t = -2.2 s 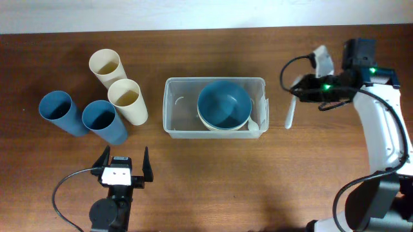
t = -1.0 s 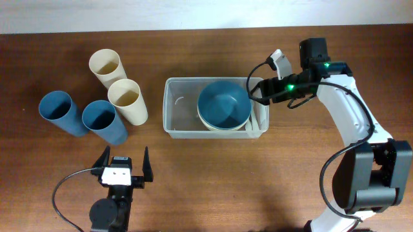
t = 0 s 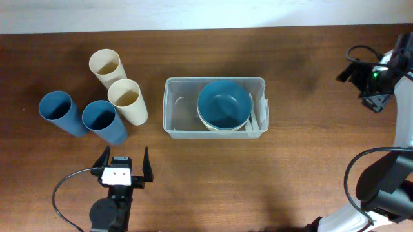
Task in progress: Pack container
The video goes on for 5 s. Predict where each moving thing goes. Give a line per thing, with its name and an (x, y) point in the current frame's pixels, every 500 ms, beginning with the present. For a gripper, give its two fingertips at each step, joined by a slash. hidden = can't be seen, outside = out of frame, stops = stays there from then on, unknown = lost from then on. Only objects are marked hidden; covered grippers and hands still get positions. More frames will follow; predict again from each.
blue cup: (105, 122) (105, 122) (105, 122) (105, 122) (105, 122) (105, 122) (104, 124) (105, 127) (108, 126) (111, 126) (149, 88)
robot's left gripper: (109, 146)/(145, 147) (104, 140)/(143, 141) (95, 127)/(140, 132) (113, 114)/(152, 119) (112, 117)/(148, 119) (97, 121)/(132, 121) (114, 126)/(124, 126) (119, 128)/(119, 128) (118, 132)/(118, 132) (118, 128)/(118, 128) (151, 97)/(151, 97)

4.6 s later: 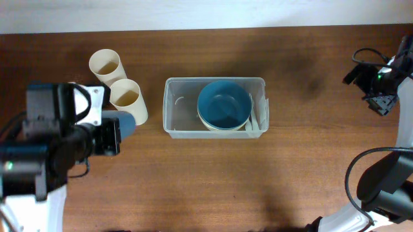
blue cup: (111, 126) (155, 82) (172, 85) (171, 86) (179, 94) (182, 96) (183, 96) stops
robot's left gripper: (120, 130)/(120, 130) (159, 92)/(159, 92) (174, 88)/(174, 88) (176, 89)/(176, 89) (183, 95)/(183, 95) (179, 93)/(188, 96) (179, 85)/(190, 89) (166, 74)/(181, 78) (130, 86)/(146, 86) (78, 101)/(95, 96) (56, 107)/(72, 98)

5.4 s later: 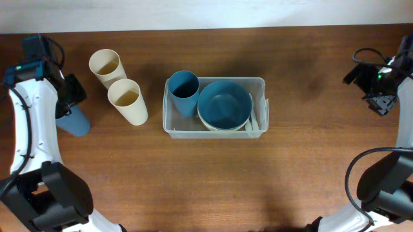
blue cup: (64, 113) (64, 115) (60, 115) (56, 81) (129, 58) (177, 71) (180, 80) (181, 85) (182, 89) stops
robot's left gripper: (60, 106)/(75, 97) (72, 113)/(76, 111) (76, 116)/(76, 116) (61, 70)/(61, 70) (161, 70)/(161, 70) (185, 77)/(185, 77) (181, 84)/(182, 84) (190, 89)/(190, 89) (178, 77)/(192, 85) (125, 83)/(142, 83) (100, 92)/(116, 87)

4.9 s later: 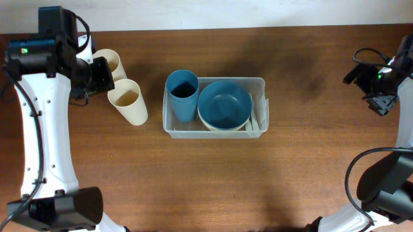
cream cup: (128, 102) (128, 102) (126, 103) (124, 103) (125, 103) (127, 103) (127, 103) (126, 102) (130, 102) (136, 101) (145, 101)
robot's left gripper: (98, 89)/(114, 84) (109, 96)/(123, 91) (103, 98)/(115, 93) (105, 94)/(119, 88) (101, 94)/(117, 87) (94, 96)/(110, 90) (100, 96)/(115, 90) (108, 100)/(115, 97) (113, 100)/(113, 100) (111, 98)/(111, 98) (118, 105)/(118, 105)

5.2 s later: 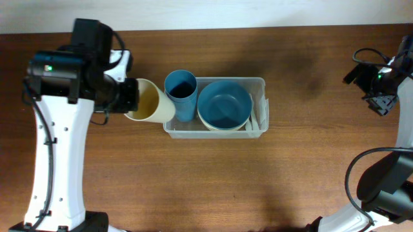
blue cup: (183, 99) (184, 97) (183, 97) (183, 94) stops
blue cup: (182, 92) (184, 89) (183, 90) (182, 87) stops
cream cup: (148, 101) (166, 108) (174, 111) (171, 110) (171, 110) (183, 111) stops
robot's left gripper: (134, 104)/(134, 104) (153, 110)/(153, 110) (160, 111)/(160, 111) (155, 108)/(155, 108) (157, 109)/(158, 109) (159, 109)/(170, 111) (159, 108)/(170, 110) (109, 78)/(128, 77) (82, 71)/(100, 65) (80, 71)/(96, 63) (84, 73)/(98, 67)

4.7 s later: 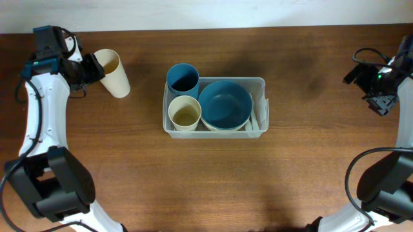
cream cup: (110, 73) (110, 73) (112, 77) (119, 83) (128, 85) (149, 96) (171, 110) (177, 108) stops
robot's left gripper: (84, 74)/(99, 67) (87, 77)/(101, 71) (97, 80)/(97, 80) (101, 92)/(101, 92) (102, 79)/(103, 79) (138, 112)/(139, 112) (156, 106)/(157, 106) (155, 102)/(163, 103) (155, 98)/(165, 100) (126, 93)/(168, 101) (103, 130)/(149, 138)

